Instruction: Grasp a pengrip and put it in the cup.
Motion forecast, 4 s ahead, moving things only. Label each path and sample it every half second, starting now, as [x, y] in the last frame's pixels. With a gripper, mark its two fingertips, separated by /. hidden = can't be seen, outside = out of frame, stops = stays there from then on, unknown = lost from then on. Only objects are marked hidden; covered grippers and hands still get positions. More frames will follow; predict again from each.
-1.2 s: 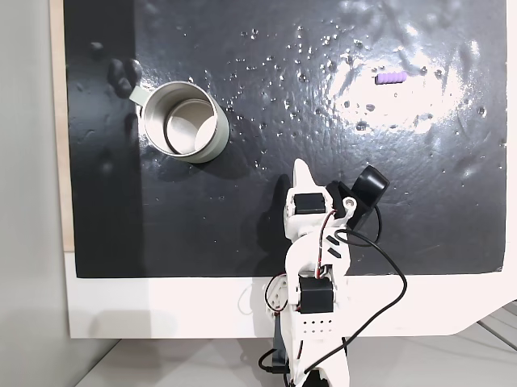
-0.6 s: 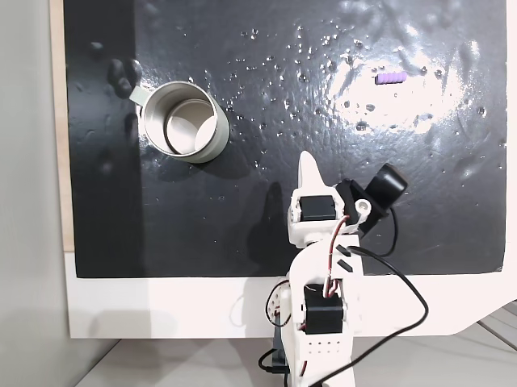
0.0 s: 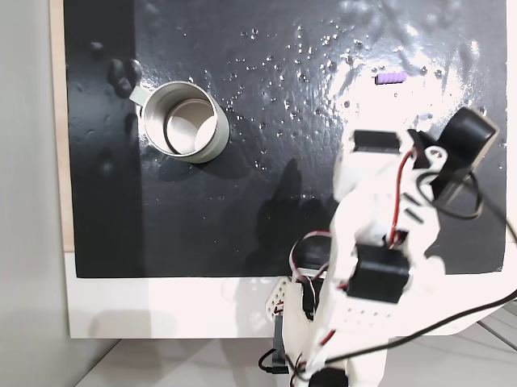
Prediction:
purple pen grip: [391, 78] [391, 78] [391, 78] [391, 78] [401, 77] [410, 76] hidden hidden hidden
gripper: [361, 103]/[366, 85] [397, 70]/[407, 33] [403, 85]/[409, 55] [404, 85]/[404, 58] [404, 84]/[404, 80] [423, 71]/[423, 69] [390, 56]/[390, 54] [241, 84]/[240, 82] [187, 102]/[186, 101]

